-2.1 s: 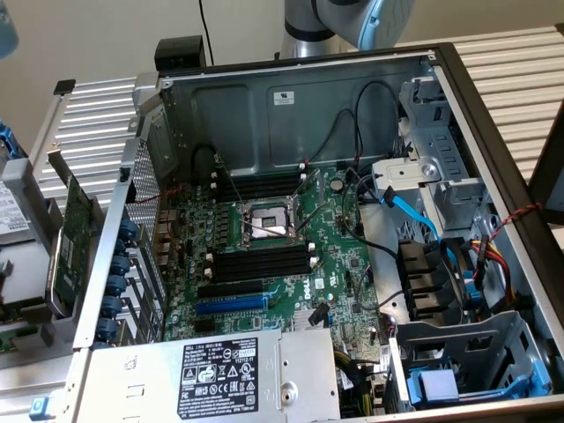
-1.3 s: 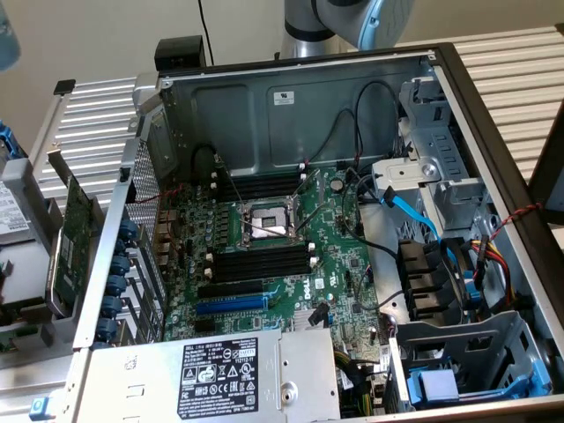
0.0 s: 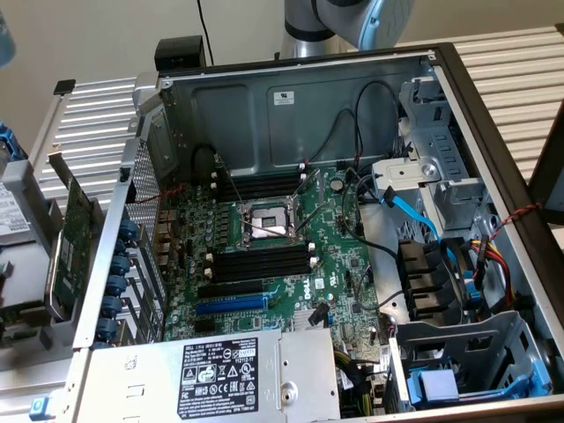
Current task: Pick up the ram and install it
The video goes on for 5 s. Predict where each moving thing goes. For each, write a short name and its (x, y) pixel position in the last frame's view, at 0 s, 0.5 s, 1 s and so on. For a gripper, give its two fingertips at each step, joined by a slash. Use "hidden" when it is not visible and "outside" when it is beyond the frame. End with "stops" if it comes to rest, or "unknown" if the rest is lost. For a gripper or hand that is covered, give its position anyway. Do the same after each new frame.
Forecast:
green RAM stick: hidden hidden hidden (0, 313) hidden hidden (0, 254) (0, 231) (0, 213) (0, 193) (0, 172)

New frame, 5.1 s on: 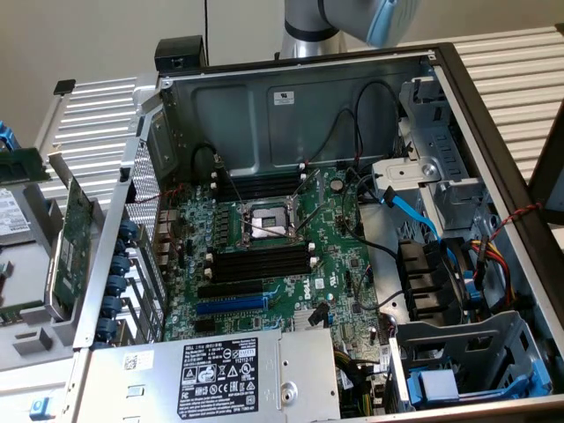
green RAM stick: (0, 168) (1, 153) (7, 140) (26, 130) (51, 125) (77, 122) (103, 118) (128, 109) (147, 97) (164, 84) (180, 75)
black robot gripper: outside (3, 153)/(4, 149) (17, 139)/(18, 134) (40, 129)/(42, 124) (67, 123)/(68, 119) (94, 119)/(96, 115) (121, 114)/(122, 110) (146, 104)/(147, 100) (166, 93)/(167, 89) (182, 81)/(183, 77) (199, 72)/(200, 68)

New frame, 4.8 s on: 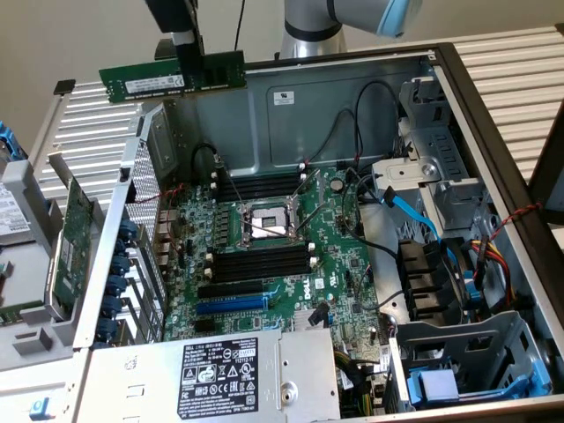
green RAM stick: (174, 77) (190, 73) (207, 70) (224, 66) (235, 65) (236, 68) (237, 68) (237, 70) (238, 75) (238, 79) (239, 83)
black robot gripper: (192, 73)/(193, 70) (209, 70)/(210, 66) (227, 67)/(227, 63) (244, 64)/(244, 60) (255, 63)/(255, 59) (255, 65)/(255, 62) (255, 66)/(255, 63) (255, 69)/(255, 65) (256, 73)/(256, 69) (256, 77)/(256, 74) (257, 81)/(257, 78)

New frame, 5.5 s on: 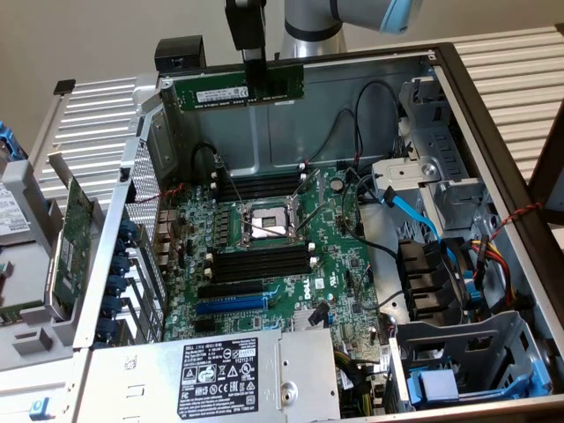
green RAM stick: (240, 87) (241, 99) (243, 110) (244, 119) (245, 125) (246, 126) (246, 130) (246, 136) (247, 143) (248, 150) (250, 158)
black robot gripper: (257, 85)/(257, 82) (258, 98)/(258, 94) (260, 108)/(260, 105) (260, 117)/(260, 113) (261, 124)/(261, 120) (261, 125)/(261, 121) (261, 128)/(261, 125) (261, 134)/(261, 130) (262, 141)/(262, 138) (263, 149)/(263, 145) (264, 156)/(264, 152)

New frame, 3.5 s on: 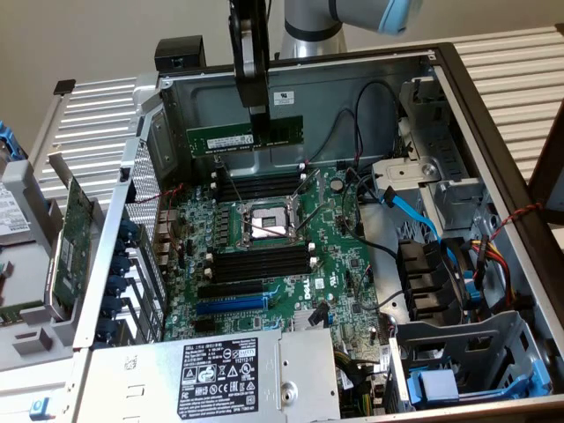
green RAM stick: (246, 136) (247, 143) (248, 150) (250, 158) (251, 165) (256, 172) (256, 181) (256, 188) (256, 194) (257, 198) (257, 202)
black robot gripper: (261, 134)/(261, 130) (262, 141)/(262, 138) (263, 149)/(263, 145) (264, 156)/(264, 152) (265, 163)/(265, 160) (271, 170)/(271, 167) (271, 179)/(271, 175) (271, 186)/(271, 183) (271, 192)/(271, 189) (271, 196)/(271, 193) (271, 200)/(271, 197)

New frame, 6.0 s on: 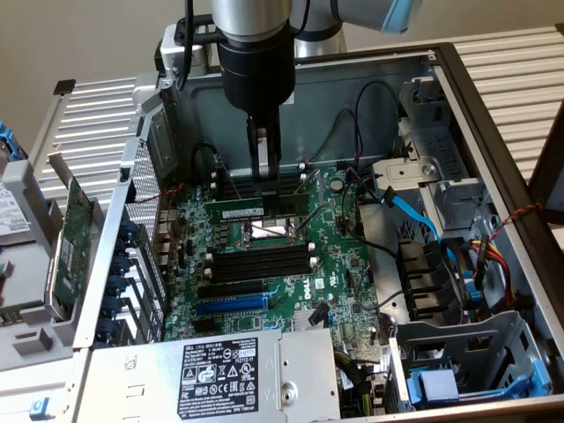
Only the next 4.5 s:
green RAM stick: (257, 209) (258, 209) (259, 211) (259, 216) (259, 222) (258, 224) (259, 227) (259, 230) (260, 233) (260, 236)
black robot gripper: (271, 207)/(271, 204) (272, 208)/(272, 204) (272, 209)/(272, 205) (273, 214)/(273, 210) (273, 220)/(273, 216) (273, 222)/(273, 219) (272, 225)/(272, 222) (273, 229)/(273, 225) (273, 232)/(273, 229) (273, 235)/(273, 232)

